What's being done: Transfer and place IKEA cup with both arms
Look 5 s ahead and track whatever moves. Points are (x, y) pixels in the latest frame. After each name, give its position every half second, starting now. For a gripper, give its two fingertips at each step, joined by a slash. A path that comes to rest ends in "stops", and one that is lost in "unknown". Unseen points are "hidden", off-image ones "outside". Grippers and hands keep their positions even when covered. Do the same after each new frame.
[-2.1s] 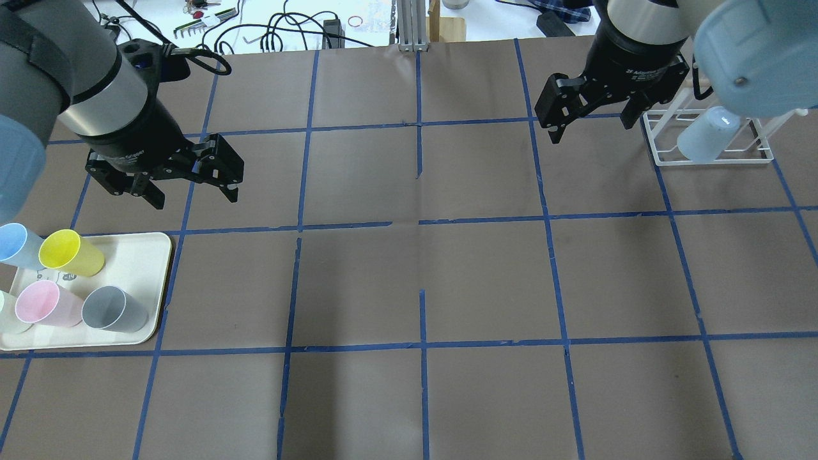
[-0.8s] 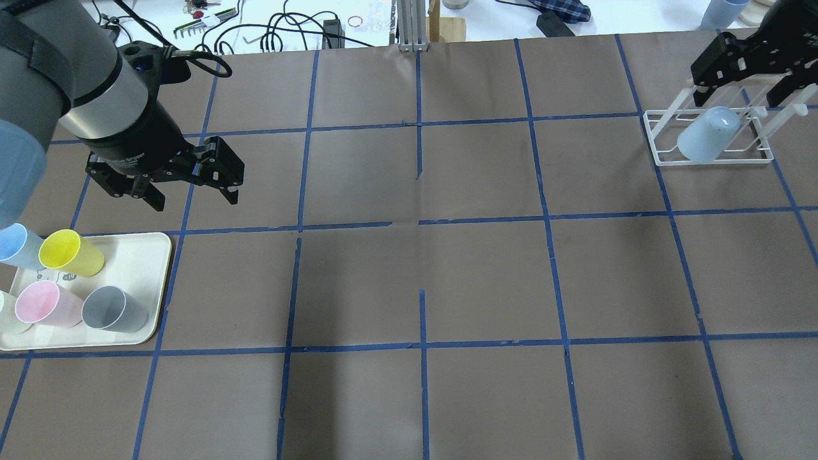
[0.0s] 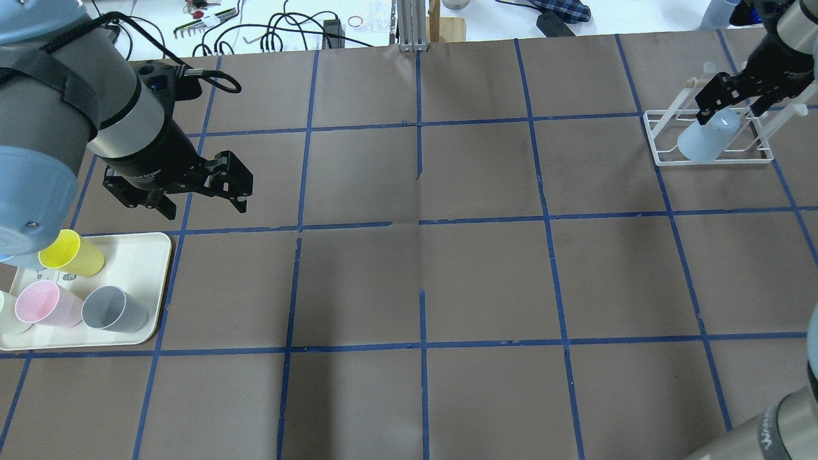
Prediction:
light blue cup: (709, 134) (709, 134) (709, 134) (715, 129) (727, 119) (739, 109) (719, 114) (654, 139) (604, 131) (570, 107) (516, 109)
robot's left gripper: (178, 214)/(242, 207) (185, 219)/(247, 213) (182, 220)/(245, 213) (184, 222)/(247, 215) (185, 223)/(247, 216) (208, 216)/(267, 205) (268, 192)/(314, 163) (318, 168)/(341, 119) (339, 161)/(333, 101) (365, 151)/(351, 91) (383, 142)/(364, 85)
robot's right gripper: (701, 120)/(752, 113) (693, 124)/(742, 117) (687, 128)/(734, 122) (687, 132)/(731, 126) (694, 131)/(727, 126) (719, 102)/(756, 96) (710, 104)/(747, 101) (642, 125)/(667, 139) (597, 109)/(610, 145) (568, 77)/(571, 124) (510, 79)/(516, 127)

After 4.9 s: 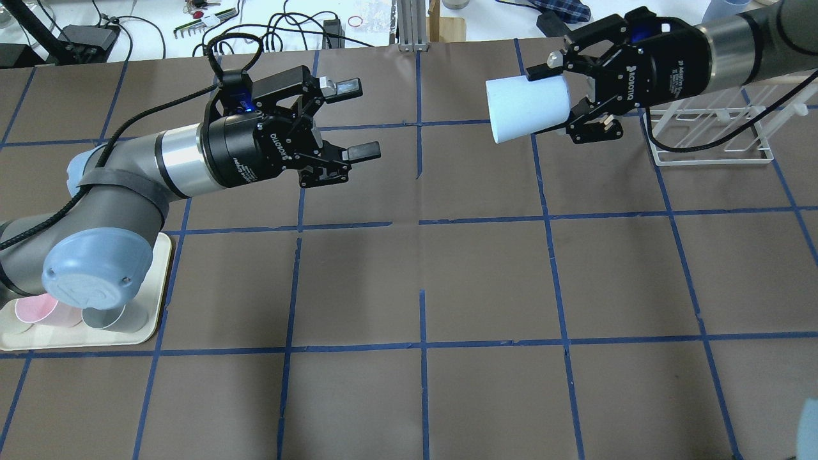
light blue cup: (528, 106) (475, 120) (422, 134) (406, 140) (405, 141) (405, 141) (405, 133) (406, 131) (386, 134) (346, 144) (281, 164)
robot's left gripper: (380, 146)/(364, 89) (395, 138)/(373, 82) (403, 136)/(380, 81) (406, 134)/(386, 85) (408, 129)/(392, 89) (408, 117)/(402, 100) (408, 115)/(403, 101) (406, 112)/(402, 101) (401, 105)/(400, 102) (355, 123)/(355, 121) (289, 148)/(290, 146)
robot's right gripper: (524, 77)/(529, 125) (473, 91)/(483, 138) (416, 104)/(429, 151) (400, 110)/(414, 156) (400, 110)/(413, 156) (400, 110)/(414, 156) (401, 106)/(415, 157) (406, 91)/(425, 157) (446, 54)/(460, 124) (504, 106)/(526, 153) (561, 155)/(598, 165)

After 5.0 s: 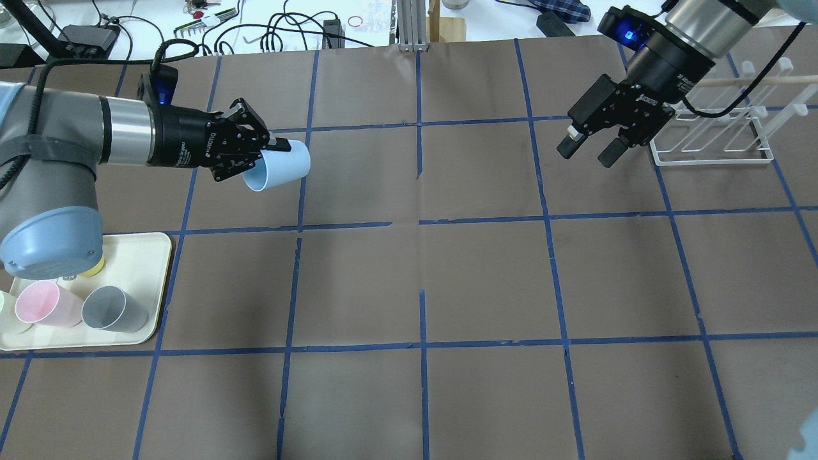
light blue cup: (277, 165) (165, 203) (137, 218) (120, 230) (113, 242) (122, 255) stops
robot's left gripper: (286, 150)/(286, 148) (187, 195)/(189, 195) (131, 222)/(133, 223) (129, 232)/(130, 232) (130, 244)/(132, 244) (137, 256)/(139, 257) (126, 253)/(145, 257) (106, 204)/(150, 213) (132, 163)/(188, 172) (174, 175)/(237, 177) (176, 191)/(241, 193)
robot's right gripper: (564, 155)/(601, 164) (564, 154)/(616, 145) (523, 138)/(585, 133) (526, 124)/(592, 123) (531, 129)/(600, 129) stops

